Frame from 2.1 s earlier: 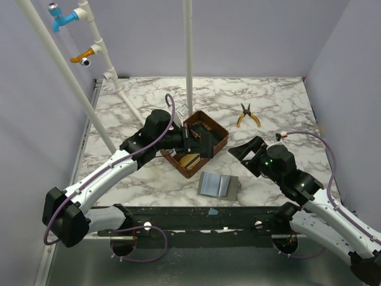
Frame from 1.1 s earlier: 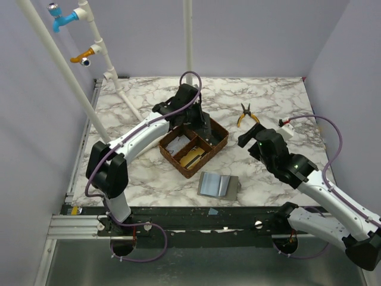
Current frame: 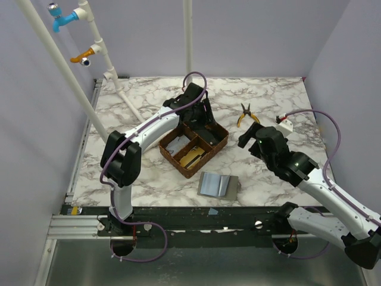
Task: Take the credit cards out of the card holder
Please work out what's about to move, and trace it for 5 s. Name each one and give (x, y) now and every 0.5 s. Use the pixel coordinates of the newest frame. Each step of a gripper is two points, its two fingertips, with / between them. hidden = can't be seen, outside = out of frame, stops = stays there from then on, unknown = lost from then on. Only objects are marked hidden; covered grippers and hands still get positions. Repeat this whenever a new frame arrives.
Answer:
robot's left gripper: (204, 127)/(215, 123) (195, 134)/(208, 130) (180, 159)/(193, 156) (178, 171)/(191, 170) (178, 175)/(191, 173) (181, 177)/(194, 176) (183, 177)/(196, 175) (185, 179)/(198, 178) (189, 185)/(198, 185) (195, 189)/(198, 189) (204, 186)/(205, 186)
robot's right gripper: (241, 137)/(260, 147) (236, 134)/(256, 142) (221, 151)/(241, 156) (209, 177)/(228, 178) (209, 182)/(221, 181) (206, 184)/(218, 183) (208, 184)/(220, 184) (214, 186)/(220, 186) (219, 188)/(222, 188) (225, 187)/(226, 187) (225, 186)/(228, 186)

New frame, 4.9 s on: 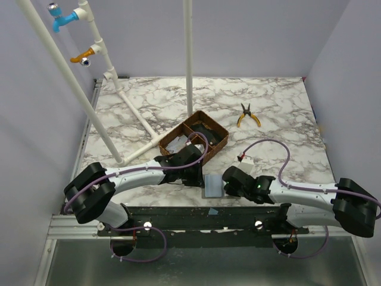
grey card holder with clear sleeves: (221, 186) (223, 186) (223, 186) (223, 186) (223, 186) (223, 186) (221, 186) (223, 188) (224, 189) (227, 189) (230, 189)
robot's left gripper: (203, 186)/(204, 186) (202, 185)/(204, 185) (201, 185)/(202, 185) (201, 186)/(202, 186) (201, 187)/(202, 187) (208, 187)/(208, 187) (209, 189)/(209, 189) (211, 189)/(211, 189) (213, 188)/(213, 188) (215, 188)/(215, 188) (210, 189)/(210, 189)
robot's right gripper: (225, 186)/(226, 187) (218, 180)/(226, 181) (216, 185)/(225, 185) (220, 186)/(222, 186) (221, 186)/(221, 186) (222, 187)/(222, 187) (221, 188)/(221, 188) (220, 188)/(221, 188) (219, 188)/(226, 190) (221, 187)/(230, 190) (220, 183)/(231, 184)

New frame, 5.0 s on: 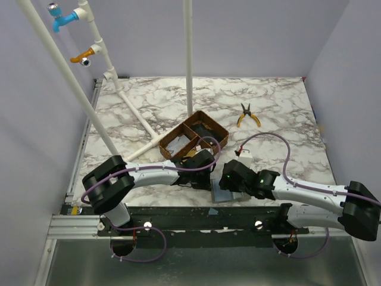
grey card holder with clear sleeves: (230, 189) (230, 188) (228, 187) (222, 185) (215, 189) (214, 193) (215, 196) (214, 197) stops
robot's left gripper: (211, 189)/(211, 189) (210, 190)/(210, 190) (210, 191)/(210, 191) (205, 195)/(205, 195) (209, 189)/(209, 189) (202, 191)/(202, 191) (198, 196)/(198, 196) (198, 197)/(198, 197) (200, 194)/(200, 194) (203, 193)/(204, 193) (210, 195)/(210, 195)
robot's right gripper: (220, 183)/(231, 184) (219, 188)/(230, 187) (225, 187)/(225, 187) (216, 186)/(216, 186) (213, 192)/(213, 192) (214, 194)/(214, 194) (214, 196)/(214, 196) (214, 197)/(214, 197) (213, 197)/(213, 197) (215, 198)/(215, 198) (212, 192)/(214, 195)

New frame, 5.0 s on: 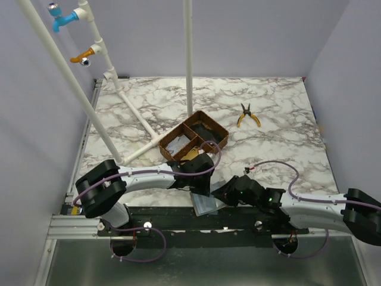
grey card holder with clear sleeves: (212, 198) (214, 197) (214, 197) (214, 197) (214, 197) (215, 197) (217, 198) (217, 198) (221, 199) (218, 197) (210, 194)
robot's left gripper: (210, 195)/(210, 195) (223, 192)/(224, 192) (217, 188)/(218, 188) (200, 187)/(201, 187) (201, 190)/(202, 190) (212, 189)/(212, 189) (216, 189)/(216, 189) (215, 188)/(216, 188) (211, 184)/(213, 184) (201, 192)/(201, 192) (198, 191)/(198, 191)
robot's right gripper: (212, 192)/(214, 195) (225, 179)/(230, 184) (220, 185)/(227, 187) (203, 187)/(211, 187) (208, 190)/(218, 190) (213, 194)/(222, 194) (202, 197)/(206, 197) (202, 198)/(207, 199) (216, 200)/(224, 201) (208, 195)/(219, 195) (207, 192)/(208, 192)

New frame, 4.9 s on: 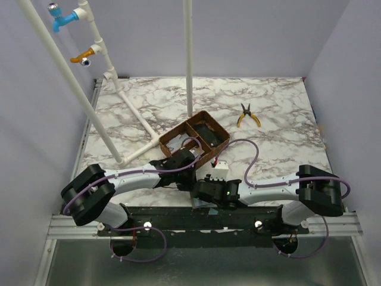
robot's left gripper: (199, 191)/(199, 191) (195, 193)/(195, 193) (197, 195)/(197, 195) (204, 193)/(204, 193) (212, 195)/(212, 195) (219, 194)/(219, 194) (220, 193)/(220, 193) (218, 192)/(218, 192) (218, 188)/(218, 188) (206, 183)/(207, 183) (194, 193)/(195, 193)
robot's right gripper: (206, 193)/(209, 193) (208, 192)/(208, 192) (202, 193)/(202, 193) (208, 195)/(214, 196) (219, 188)/(228, 191) (223, 191)/(227, 192) (217, 201)/(219, 202) (214, 200)/(215, 201) (212, 199)/(215, 201) (210, 197)/(214, 198) (211, 195)/(214, 197)

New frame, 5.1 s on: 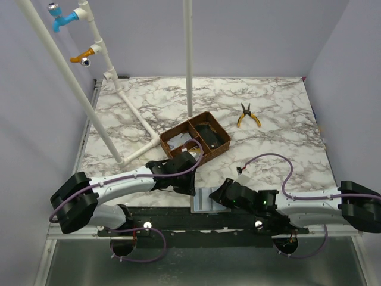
silver credit card with black stripe: (203, 200) (204, 200) (207, 200) (208, 200) (209, 200) (210, 200) (211, 199) (213, 199) (216, 198) (213, 194) (211, 190)
robot's left gripper: (195, 194)/(195, 194) (198, 197)/(198, 197) (201, 198)/(201, 198) (203, 198)/(203, 198) (203, 198)/(203, 198) (203, 197)/(203, 197) (202, 196)/(202, 196) (202, 196)/(202, 196) (199, 195)/(199, 195) (196, 195)/(196, 195) (192, 186)/(204, 188)
robot's right gripper: (210, 195)/(214, 196) (210, 196)/(213, 197) (210, 195)/(213, 196) (213, 197)/(214, 197) (214, 196)/(214, 196) (215, 196)/(215, 196) (216, 196)/(216, 196) (219, 195)/(219, 195) (221, 195)/(221, 195) (221, 193)/(221, 193) (218, 190)/(218, 190)

